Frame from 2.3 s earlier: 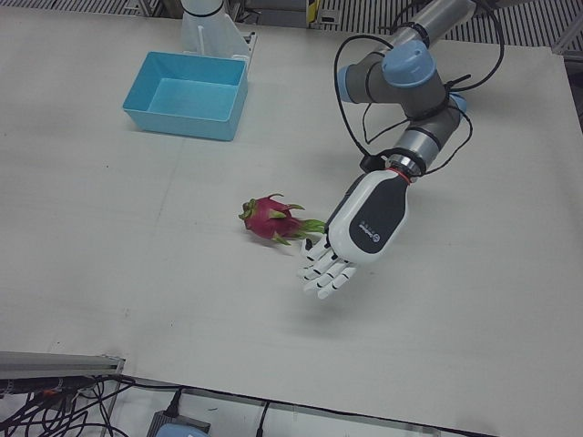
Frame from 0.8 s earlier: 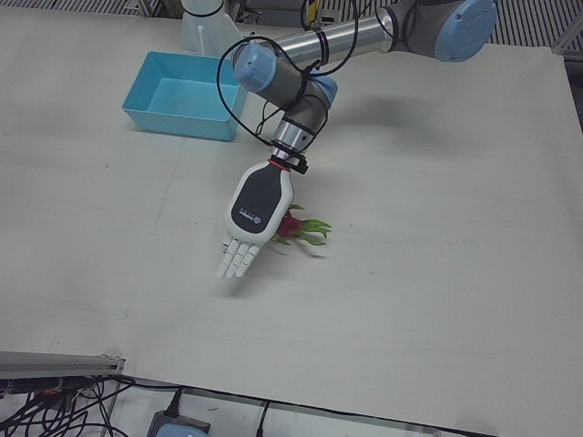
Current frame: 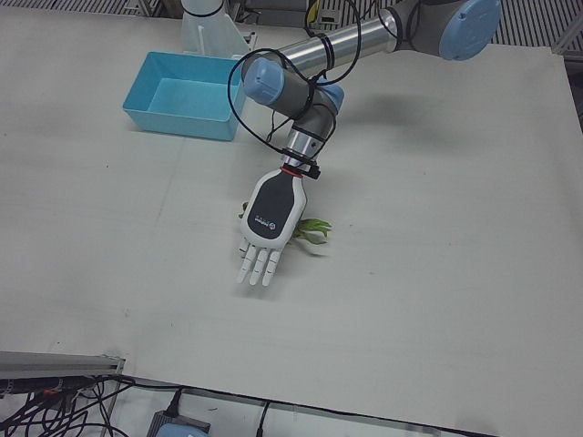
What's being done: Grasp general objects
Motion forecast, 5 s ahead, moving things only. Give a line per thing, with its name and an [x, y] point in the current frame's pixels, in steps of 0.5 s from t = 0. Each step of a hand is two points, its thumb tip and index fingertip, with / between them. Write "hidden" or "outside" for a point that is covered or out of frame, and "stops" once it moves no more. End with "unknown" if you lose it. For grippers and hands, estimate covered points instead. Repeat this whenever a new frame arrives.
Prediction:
pink dragon fruit: [278, 221] [278, 220] [278, 219] [281, 217] [285, 214] [289, 211] stops
white five-fingered robot hand: [255, 223]/[242, 256] [253, 218]/[243, 252] [251, 212]/[244, 249] [245, 207]/[237, 244] [237, 202]/[226, 239] [230, 198]/[216, 234] [235, 200]/[222, 233] [248, 202]/[234, 239] [254, 203]/[243, 240] [258, 202]/[250, 239] [262, 201]/[258, 238]

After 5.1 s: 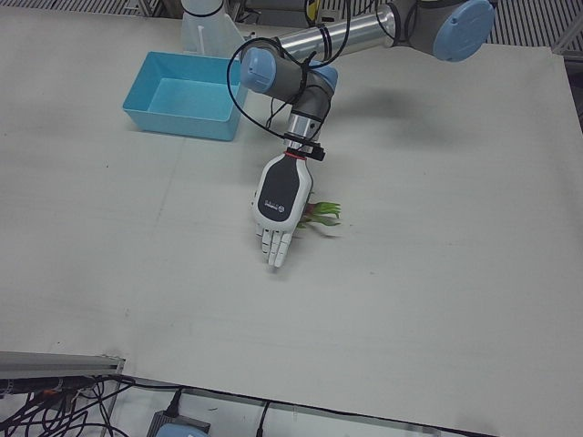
pink dragon fruit: [291, 209] [291, 209] [289, 210] [286, 210] [258, 195] [230, 178] [208, 146] [186, 114] [166, 84] [169, 75] [171, 67]
white five-fingered robot hand: [263, 201]/[260, 238] [262, 202]/[258, 237] [262, 202]/[257, 234] [261, 201]/[257, 230] [233, 184]/[223, 211] [204, 165]/[189, 191] [183, 132]/[170, 159] [163, 100]/[151, 126] [144, 69]/[133, 96] [149, 61]/[137, 90] [153, 53]/[140, 84]

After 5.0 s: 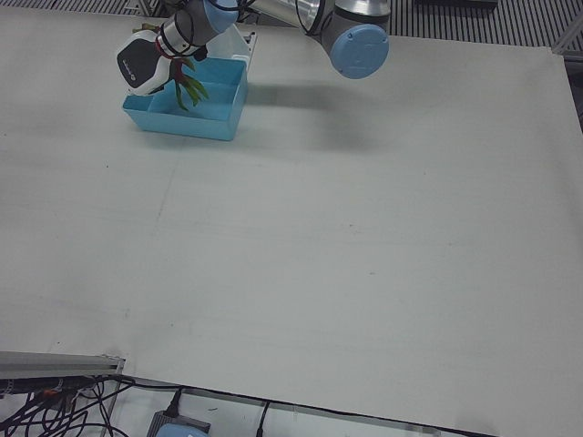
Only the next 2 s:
pink dragon fruit: [171, 66] [180, 77] [188, 88] [193, 95] [193, 95]
white five-fingered robot hand: [153, 53]/[140, 84] [138, 78]/[118, 103] [123, 103]/[96, 123] [168, 153]/[133, 175] [292, 235]/[248, 271]

